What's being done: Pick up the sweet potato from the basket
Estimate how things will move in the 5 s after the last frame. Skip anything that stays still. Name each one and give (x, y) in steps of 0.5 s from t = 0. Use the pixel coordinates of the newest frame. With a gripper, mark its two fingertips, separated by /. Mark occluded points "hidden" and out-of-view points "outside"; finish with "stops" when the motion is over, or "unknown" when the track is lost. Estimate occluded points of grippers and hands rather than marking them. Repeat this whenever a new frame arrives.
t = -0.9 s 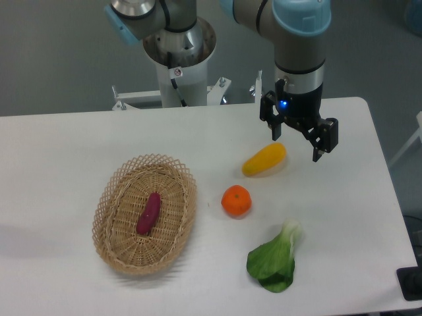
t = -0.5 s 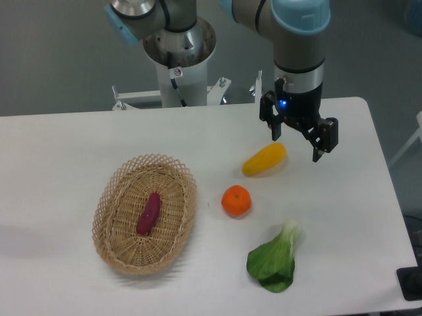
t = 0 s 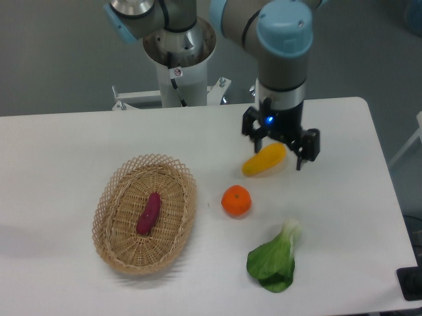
purple sweet potato: (149, 213) (149, 213) (149, 213) (149, 213) (149, 213) (149, 213) (148, 213) (146, 213) (146, 211) (166, 215) (235, 202)
gripper: (299, 165)/(261, 149) (250, 192)/(209, 183) (183, 208)/(147, 196) (163, 221)/(131, 207) (161, 219)/(129, 206) (159, 224)/(127, 211) (153, 223)/(134, 215) (151, 223)/(135, 216) (151, 223)/(137, 216) (168, 226)/(157, 222) (243, 212)/(231, 207)

